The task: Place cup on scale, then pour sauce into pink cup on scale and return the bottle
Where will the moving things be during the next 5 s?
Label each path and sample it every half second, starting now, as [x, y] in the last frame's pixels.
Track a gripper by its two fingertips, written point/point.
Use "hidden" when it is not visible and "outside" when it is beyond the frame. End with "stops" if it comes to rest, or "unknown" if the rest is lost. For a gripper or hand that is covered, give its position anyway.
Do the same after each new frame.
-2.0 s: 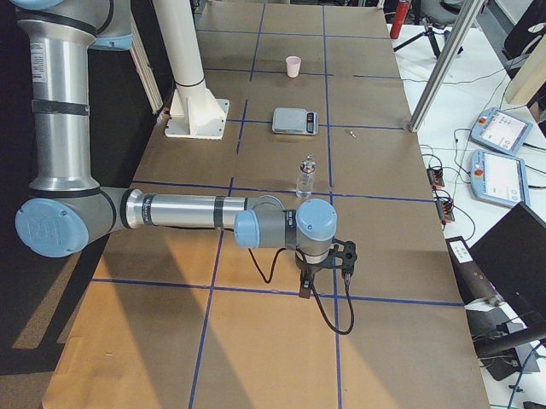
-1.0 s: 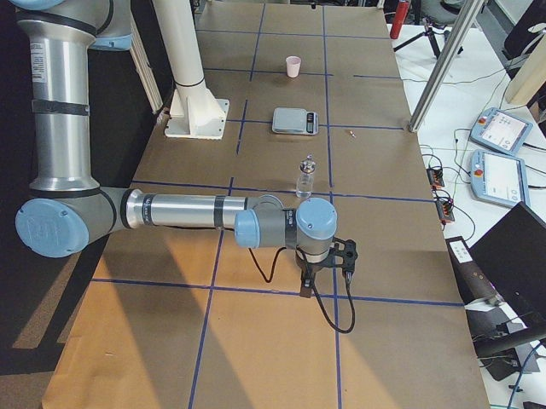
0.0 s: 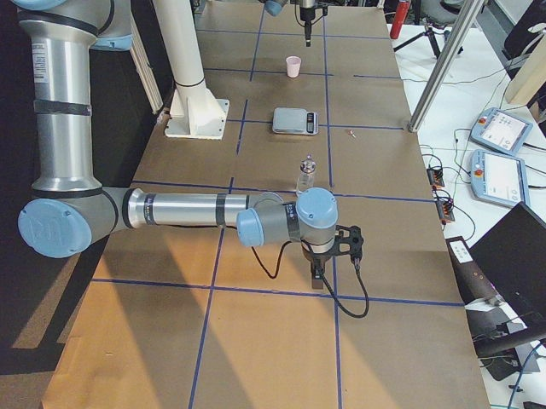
pink cup: [293, 66] [293, 66] [293, 66] [293, 66] [293, 70] [296, 82] [299, 94] [296, 101] [292, 108] hidden hidden
robot's left gripper: [310, 40]/[309, 47] [299, 52]/[300, 59] [293, 57]/[294, 65] [292, 62]/[292, 66] [296, 57]/[296, 57] [305, 56]/[305, 56] [295, 90]/[296, 91] [290, 103]/[291, 103] [289, 104]/[289, 104] [284, 93]/[290, 100] [297, 65]/[302, 72]
robot's right gripper: [318, 253]/[318, 283] [315, 254]/[315, 284] [315, 252]/[315, 281] [315, 250]/[315, 279] [317, 243]/[316, 272] [318, 230]/[317, 258] [318, 226]/[319, 254] [318, 225]/[319, 253] [319, 224]/[320, 252] [320, 214]/[321, 242] [302, 162]/[298, 186]

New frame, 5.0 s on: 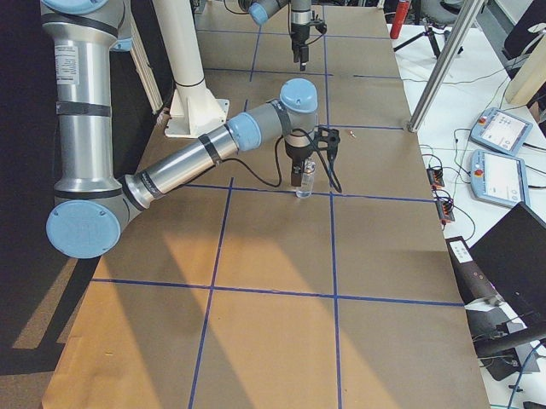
clear glass sauce bottle: [305, 178] [305, 178] [305, 178] [305, 178] [305, 178] [305, 178] [305, 178] [310, 170] [316, 159] [320, 132] [317, 119]
robot's left gripper: [297, 65]/[302, 72] [322, 28]/[321, 37] outside/[328, 7] outside/[329, 3] outside/[328, 3] outside/[328, 2] outside/[329, 3] outside/[329, 3] outside/[329, 3] outside outside
robot's right gripper: [302, 162]/[298, 186] [287, 138]/[281, 158] [285, 137]/[282, 155] [295, 153]/[293, 170] [301, 170]/[300, 185] [306, 172]/[305, 187] [310, 174]/[309, 188] [315, 173]/[314, 184] [322, 156]/[323, 165] [326, 123]/[330, 131] [324, 110]/[331, 113]

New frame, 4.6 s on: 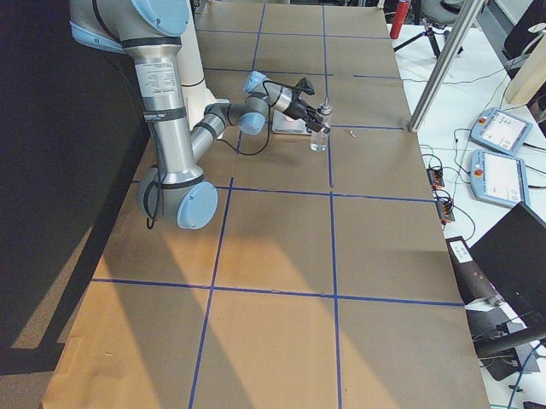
clear glass sauce bottle: [321, 128] [316, 118] [311, 108] [310, 108] [308, 108] [306, 108] [307, 104] [307, 101] [306, 109] [303, 115] [299, 114]
robot's left gripper: outside outside/[315, 1] outside/[311, 4] outside/[310, 5] outside/[311, 5] stops
robot's right gripper: [326, 120]/[330, 127] [324, 109]/[330, 111] [315, 110]/[321, 108] [310, 115]/[315, 109] [309, 117]/[314, 106] [310, 114]/[313, 100] [311, 111]/[312, 96] [311, 107]/[313, 91] [309, 113]/[312, 100] [306, 116]/[310, 108] [303, 113]/[308, 113]

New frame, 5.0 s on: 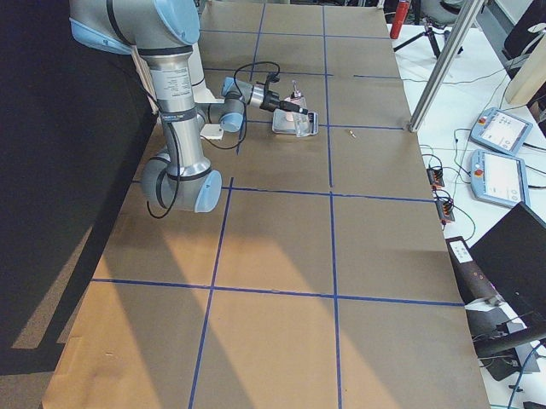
clear glass sauce bottle: [299, 114] [301, 133] [303, 152] [302, 170] [302, 172] [301, 174] stops
robot's right gripper: [303, 113]/[308, 113] [310, 127]/[315, 132] [309, 148]/[312, 158] [306, 164]/[310, 176] [306, 167]/[309, 179] [306, 168]/[309, 180] [306, 169]/[309, 180] [305, 169]/[309, 182] [303, 169]/[307, 185] [297, 173]/[302, 190] [288, 174]/[293, 192]

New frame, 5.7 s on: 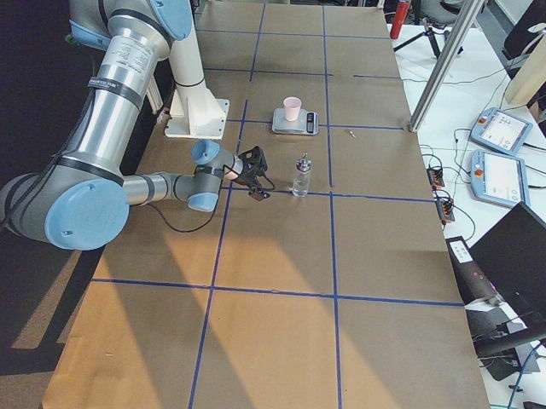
robot's left gripper: outside/[317, 2] outside/[317, 2] outside/[317, 2] outside/[317, 2] outside/[317, 2] outside/[314, 3] outside/[309, 2] outside stops
robot's right gripper: [264, 176]/[270, 196] [259, 167]/[263, 188] [266, 169]/[267, 192] [290, 185]/[296, 210] [293, 232]/[303, 261] [286, 263]/[292, 294] [307, 270]/[310, 301] [310, 269]/[311, 301] [312, 264]/[313, 295] [314, 253]/[314, 283] [314, 253]/[314, 282]

